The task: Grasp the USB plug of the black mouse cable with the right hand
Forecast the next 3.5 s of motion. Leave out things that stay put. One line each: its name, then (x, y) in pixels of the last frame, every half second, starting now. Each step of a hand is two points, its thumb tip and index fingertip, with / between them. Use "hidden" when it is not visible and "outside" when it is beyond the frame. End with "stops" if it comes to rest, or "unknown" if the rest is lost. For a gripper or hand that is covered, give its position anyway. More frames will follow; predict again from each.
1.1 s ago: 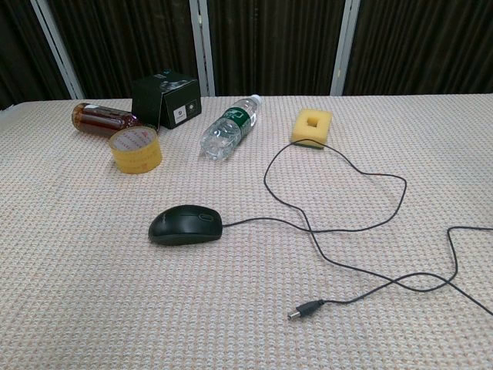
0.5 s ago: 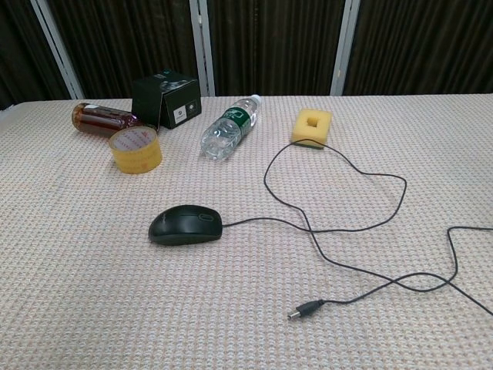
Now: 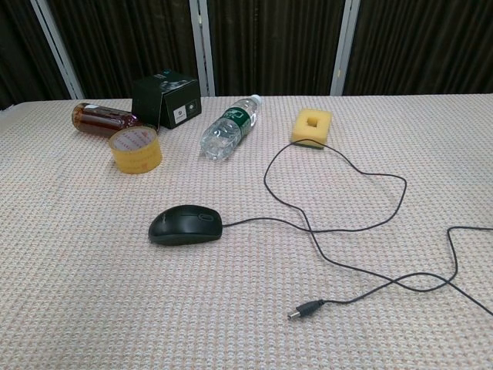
black USB plug: (306, 309) (306, 309) (306, 309) (306, 309) (306, 309) (304, 312) (300, 320) (299, 315)
robot hand: outside outside (438, 247)/(413, 201) (371, 282)/(354, 246) (331, 307)/(319, 278) (324, 325)/(314, 300) (310, 329)/(307, 308) (307, 323)/(306, 303)

